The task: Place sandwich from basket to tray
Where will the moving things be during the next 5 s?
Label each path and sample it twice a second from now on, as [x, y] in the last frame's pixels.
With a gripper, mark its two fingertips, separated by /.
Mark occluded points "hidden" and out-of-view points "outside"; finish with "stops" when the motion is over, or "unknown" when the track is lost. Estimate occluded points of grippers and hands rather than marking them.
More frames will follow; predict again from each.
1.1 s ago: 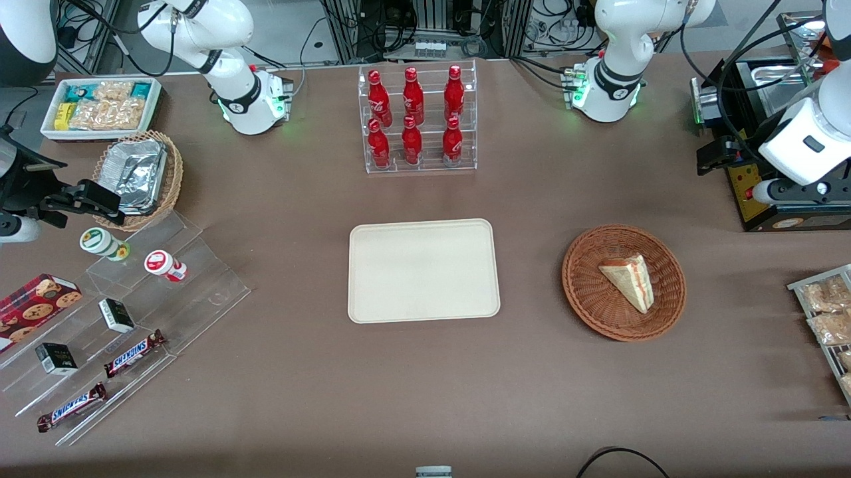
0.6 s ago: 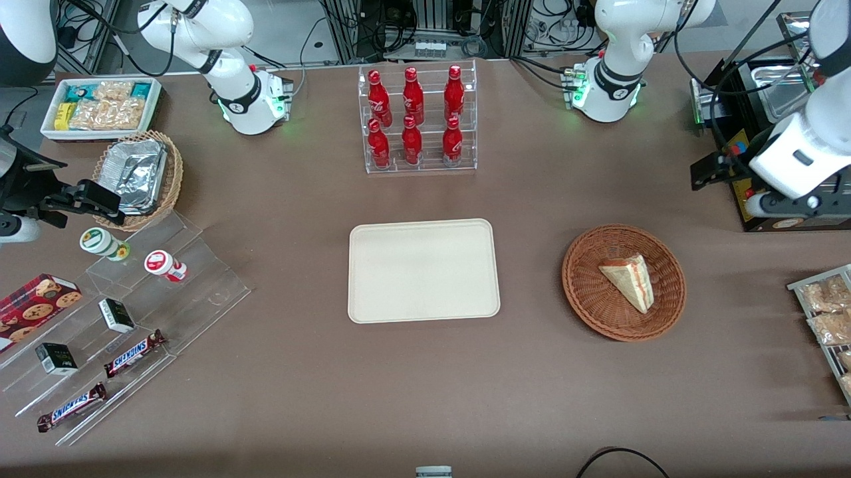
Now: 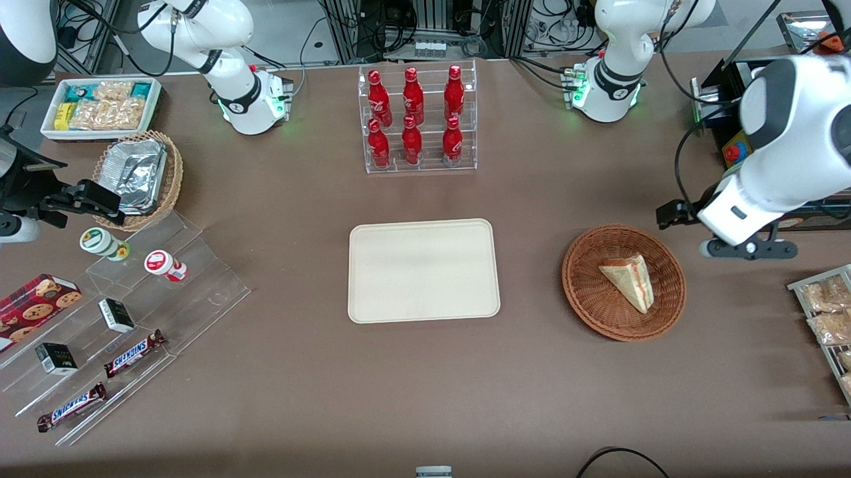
wrapped triangular sandwich: [630, 281] [630, 281] [630, 281] [630, 281] [630, 281] [630, 281] [630, 282] [620, 283] [574, 278] [508, 271] [465, 267]
gripper: [663, 225]/[711, 226] [639, 253]/[682, 254] [630, 263]/[670, 259] [626, 275]/[657, 257] [624, 274]/[651, 253] [617, 276]/[643, 255] [621, 273]/[633, 263] [621, 270]/[626, 267] [571, 260]/[576, 258] [502, 249]/[508, 248] [448, 244]/[455, 243]

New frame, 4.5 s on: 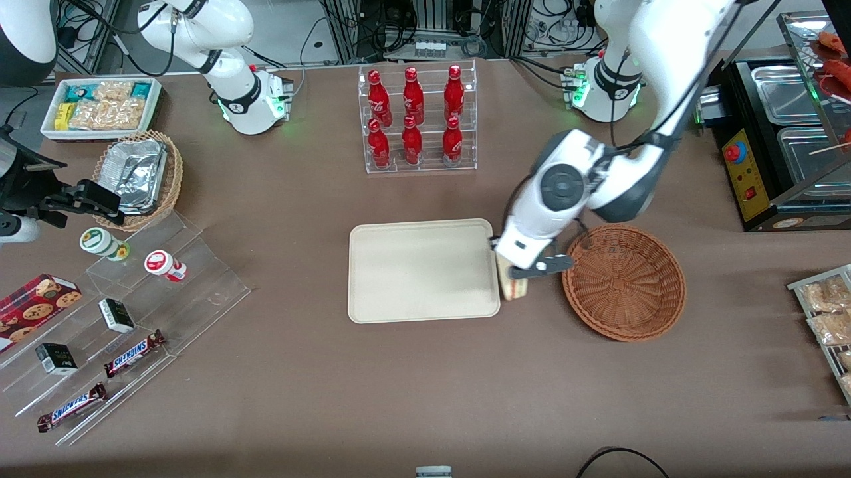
wrapped triangular sandwich: [512, 271] [469, 268] [426, 264] [425, 271] stops
gripper: [507, 250]/[514, 248] [453, 245]/[459, 243] [421, 246]/[427, 245] [421, 255]/[427, 253] [416, 257]/[433, 253] [399, 262]/[434, 251] [414, 257]/[452, 249] [470, 268]/[511, 259] [534, 263]/[578, 259] [596, 246]/[643, 247] [685, 199]/[736, 207]

